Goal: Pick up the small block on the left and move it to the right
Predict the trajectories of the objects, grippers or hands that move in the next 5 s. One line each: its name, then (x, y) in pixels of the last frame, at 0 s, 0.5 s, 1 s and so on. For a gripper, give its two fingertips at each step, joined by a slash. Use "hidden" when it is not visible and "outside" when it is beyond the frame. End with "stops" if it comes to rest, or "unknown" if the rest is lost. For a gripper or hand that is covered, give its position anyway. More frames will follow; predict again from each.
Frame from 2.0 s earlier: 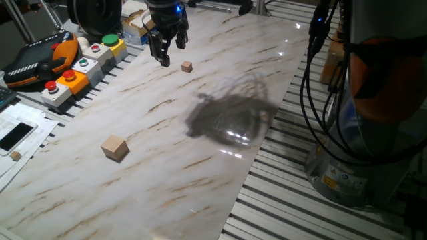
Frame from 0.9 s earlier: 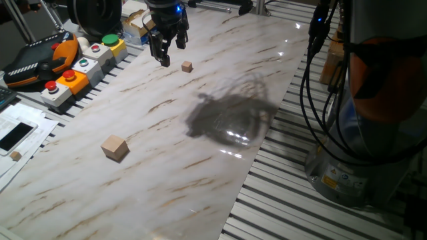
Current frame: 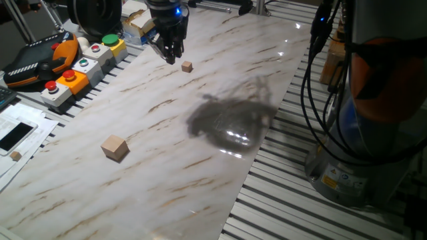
gripper: (172, 61)/(177, 56) (177, 57)/(177, 57) (181, 55)/(181, 55) (180, 56)/(180, 56) (184, 52)/(184, 52) (188, 54)/(188, 54) (188, 54)/(188, 54) (188, 54)/(188, 54) (189, 53)/(189, 53) (188, 54)/(188, 54) (184, 58)/(189, 53)

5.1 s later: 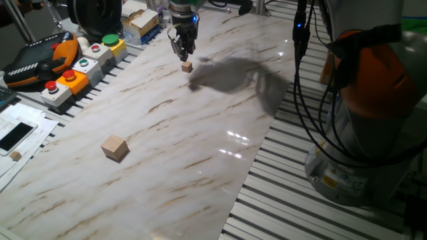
gripper: (183, 59)/(189, 53) (180, 62)/(191, 50) (182, 64)/(192, 52) (182, 66)/(193, 54) (183, 67)/(193, 55) (183, 67)/(194, 56) (183, 67)/(194, 56) (184, 68)/(193, 56) stops

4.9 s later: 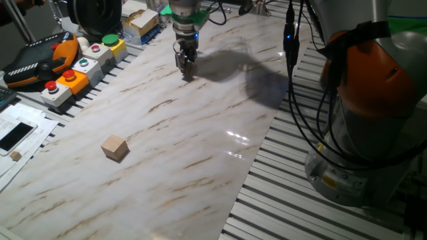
small wooden block: (187, 67) (188, 67) (188, 66) (180, 67) (174, 69) (171, 73) (169, 79) (169, 81) (170, 81) (162, 84) (153, 91)
gripper: (183, 71)/(191, 61) (186, 69)/(190, 63) (184, 67)/(188, 62) (177, 68)/(182, 63) (171, 71)/(176, 66) (168, 77)/(173, 72) (167, 83)/(173, 78) (168, 84)/(173, 78) (167, 84)/(173, 78) (161, 87)/(167, 81) (149, 92)/(155, 86)

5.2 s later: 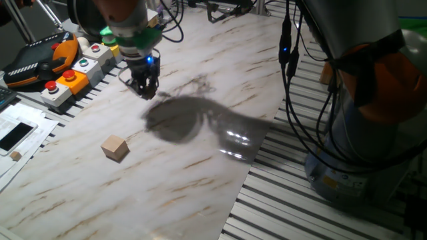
small wooden block: (149, 93) (141, 107) (139, 109) (137, 112) (134, 117) (130, 124) (129, 128) (128, 132) (133, 133) stops
gripper: (146, 96)/(152, 90) (140, 109)/(146, 103) (135, 114)/(141, 107) (135, 113)/(141, 107) (130, 120)/(136, 113) (127, 126)/(134, 120) (125, 130)/(132, 123) (125, 133)/(132, 126) (123, 134)/(133, 125) (127, 124)/(136, 115) (135, 110)/(138, 108)

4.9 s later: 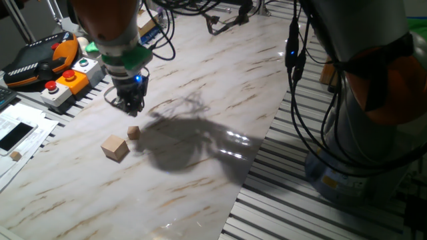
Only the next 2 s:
gripper: (134, 112)/(138, 108) (140, 105)/(140, 105) (141, 99)/(141, 99) (144, 96)/(144, 96) (146, 95)/(146, 95)

